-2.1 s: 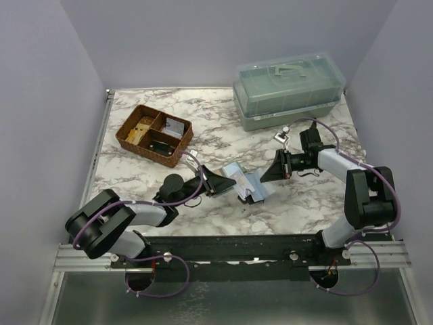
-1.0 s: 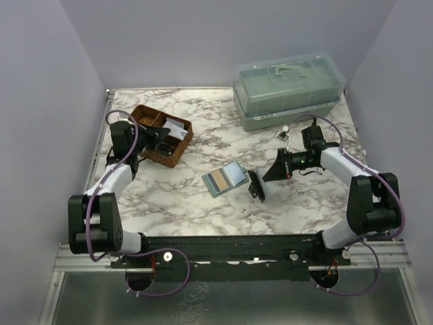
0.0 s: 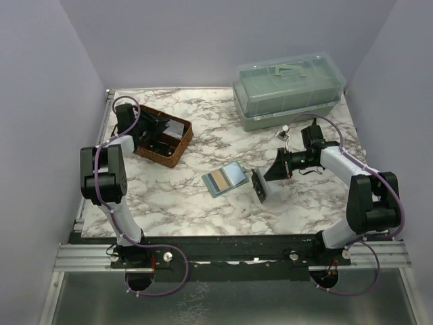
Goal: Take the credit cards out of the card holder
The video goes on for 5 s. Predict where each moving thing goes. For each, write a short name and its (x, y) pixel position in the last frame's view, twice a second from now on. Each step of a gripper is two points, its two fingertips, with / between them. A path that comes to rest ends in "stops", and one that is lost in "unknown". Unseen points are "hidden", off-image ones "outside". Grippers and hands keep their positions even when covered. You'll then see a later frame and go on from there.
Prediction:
black card holder with blue sleeves: (261, 185) (262, 185) (269, 184) (278, 182) (269, 197) (259, 211) stops
robot's left gripper: (166, 126)/(168, 119) (156, 123)/(162, 114) (169, 146)/(177, 133) (199, 167)/(208, 159) (206, 179)/(215, 171) (214, 191)/(224, 183) (219, 198)/(231, 192) (231, 201)/(241, 197) (246, 209)/(253, 205) (253, 212)/(256, 210) (254, 210)/(255, 208)
robot's right gripper: (262, 179)/(262, 179) (262, 179)/(262, 179) (267, 175)/(267, 175) (279, 172)/(280, 171) (261, 202)/(261, 202) (254, 212)/(254, 208) (254, 220)/(253, 215) (258, 199)/(259, 194) (261, 194)/(264, 189) (261, 197)/(265, 193) (263, 196)/(267, 192)

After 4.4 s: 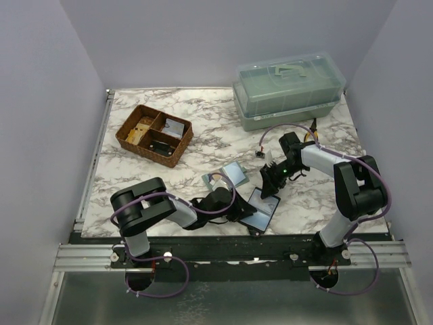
black card holder with blue sleeves: (259, 210) (259, 210) (259, 210) (259, 210) (259, 210) (259, 210) (259, 210) (256, 206) (253, 201) (255, 198) (256, 197)
robot's left gripper: (253, 213)/(256, 210) (254, 210)/(256, 209) (253, 209)/(255, 208) (253, 209)/(255, 208) (253, 208)/(254, 207) (253, 208)/(254, 207) (252, 207)/(253, 206) (240, 197)/(249, 192) (250, 187)/(256, 181) stops
robot's right gripper: (262, 197)/(265, 193) (263, 196)/(266, 192) (263, 197)/(265, 193) (263, 197)/(266, 193) (262, 195)/(264, 193) (261, 198)/(262, 196) (258, 198)/(258, 198) (258, 187)/(258, 187) (256, 185)/(256, 185) (259, 182)/(259, 182) (259, 181)/(259, 180)

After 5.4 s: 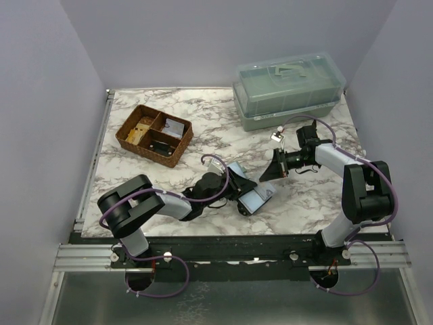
black card holder with blue sleeves: (256, 196) (257, 192) (259, 189) stops
robot's left gripper: (253, 186)/(256, 183) (255, 184)/(258, 181) (258, 182)/(259, 181) (259, 180)/(259, 180) (255, 180)/(255, 180) (252, 180)/(252, 180) (248, 180)/(248, 180) (252, 180)/(255, 179) (254, 182)/(257, 180) (256, 181)/(259, 179) (258, 182)/(258, 182)

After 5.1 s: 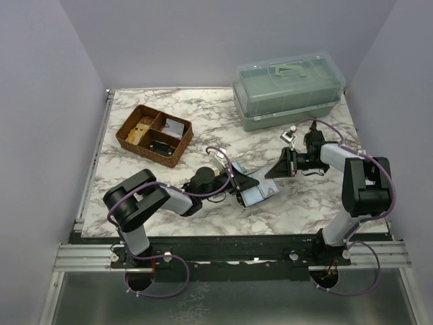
robot's left gripper: (258, 181)/(258, 181) (247, 179)/(247, 179) (246, 179)/(248, 179) (247, 177)/(249, 171) (247, 181)/(252, 170) (252, 180)/(258, 172) (253, 181)/(258, 175) (255, 182)/(258, 179) (244, 187)/(250, 183) (231, 157)/(238, 156) (254, 176)/(260, 187)
robot's right gripper: (265, 176)/(264, 176) (263, 178)/(263, 178) (263, 178)/(263, 178) (263, 178)/(263, 178) (263, 179)/(263, 179) (263, 179)/(263, 179) (263, 179)/(263, 179) (263, 179)/(263, 179) (264, 178)/(264, 178) (267, 173)/(267, 173) (263, 185)/(263, 185)

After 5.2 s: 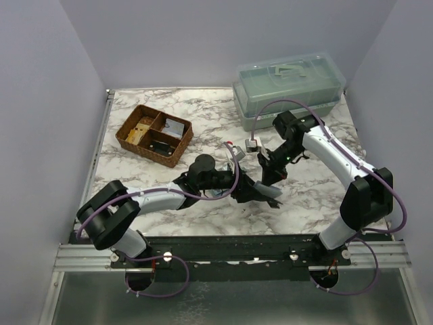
black card holder with blue sleeves: (265, 193) (265, 196) (268, 188) (265, 206) (262, 221) stops
robot's left gripper: (256, 184)/(262, 194) (251, 180)/(257, 189) (244, 180)/(250, 188) (231, 182)/(239, 190) (245, 197)/(251, 205) (248, 201)/(253, 210) (250, 206)/(255, 215) (255, 206)/(258, 211) (249, 205)/(255, 216) (249, 206)/(255, 219) (251, 209)/(255, 218)
robot's right gripper: (262, 187)/(262, 187) (262, 199)/(262, 198) (264, 184)/(264, 184) (267, 210)/(267, 209) (261, 216)/(261, 215) (260, 214)/(260, 214) stops

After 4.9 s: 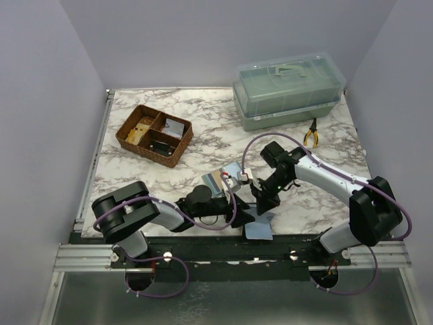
black card holder with blue sleeves: (258, 221) (258, 221) (253, 219) (252, 218) (255, 216) (258, 214) (259, 214) (260, 211) (261, 201) (263, 193) (268, 192)
robot's left gripper: (250, 208)/(255, 219) (255, 213)/(255, 213) (247, 209)/(247, 209) (243, 206)/(243, 206) (235, 192)/(246, 208) (244, 192)/(251, 211) (250, 202)/(254, 212) (252, 206)/(252, 206) (253, 194)/(253, 194) (254, 188)/(254, 188) (257, 188)/(257, 188)
robot's right gripper: (258, 214)/(257, 213) (258, 214)/(258, 211) (260, 213)/(258, 205) (259, 209)/(259, 208) (264, 205)/(264, 205) (266, 204)/(266, 203) (265, 203)/(265, 202) (263, 204)/(261, 188) (266, 182)/(272, 173) (264, 181)/(267, 175) (263, 180)/(267, 175)

